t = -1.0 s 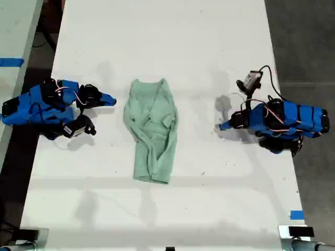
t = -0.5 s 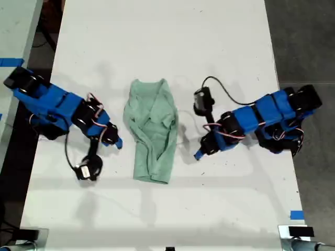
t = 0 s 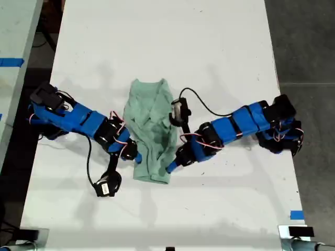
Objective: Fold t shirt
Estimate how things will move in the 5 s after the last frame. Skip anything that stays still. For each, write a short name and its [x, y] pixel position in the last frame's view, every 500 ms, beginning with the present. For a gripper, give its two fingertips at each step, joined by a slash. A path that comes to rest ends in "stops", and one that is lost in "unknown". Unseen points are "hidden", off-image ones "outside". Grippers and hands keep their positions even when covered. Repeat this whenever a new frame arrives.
green t-shirt: [152, 129] [151, 129] [150, 131] [148, 139] [147, 147] [147, 134] [142, 125] stops
robot's left gripper: [131, 161]/[139, 162] [139, 166]/[143, 167] [143, 170]/[143, 170] [140, 186]/[140, 186] [137, 180]/[137, 180] [137, 134]/[137, 134] [127, 109]/[127, 109] [123, 99]/[133, 99] [104, 91]/[104, 91] [111, 127]/[112, 127] [112, 133]/[112, 133]
robot's right gripper: [178, 162]/[189, 158] [174, 167]/[185, 162] [169, 171]/[178, 167] [169, 185]/[170, 185] [161, 170]/[162, 169] [154, 122]/[155, 122] [163, 102]/[166, 101] [173, 93]/[185, 90] [207, 100]/[210, 100] [227, 141]/[227, 141] [226, 145]/[227, 143]

